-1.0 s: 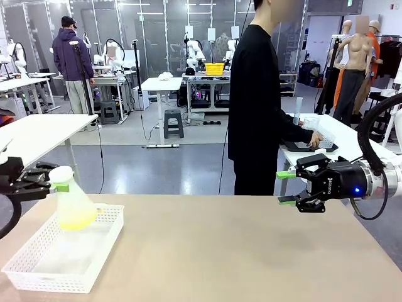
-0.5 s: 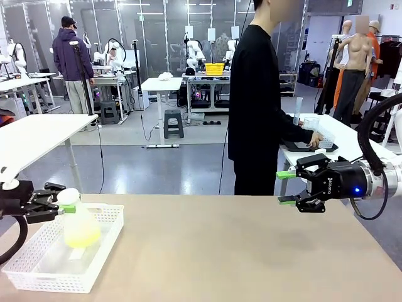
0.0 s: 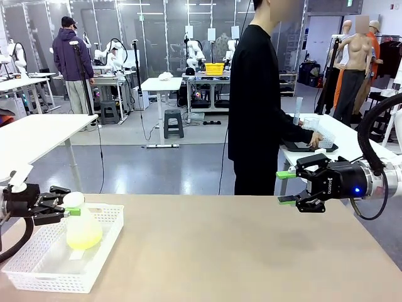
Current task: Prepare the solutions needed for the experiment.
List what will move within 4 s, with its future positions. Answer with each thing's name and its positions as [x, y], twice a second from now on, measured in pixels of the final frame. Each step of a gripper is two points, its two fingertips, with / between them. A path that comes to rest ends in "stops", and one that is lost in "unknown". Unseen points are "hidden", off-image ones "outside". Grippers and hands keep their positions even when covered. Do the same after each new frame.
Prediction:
robot's left gripper: [79, 215]/[84, 201] [75, 217]/[83, 198] [72, 214]/[80, 196] [72, 213]/[79, 196] [72, 213]/[79, 196] [61, 203]/[68, 185] [25, 193]/[39, 180] [13, 184]/[36, 200] [28, 187]/[42, 212]

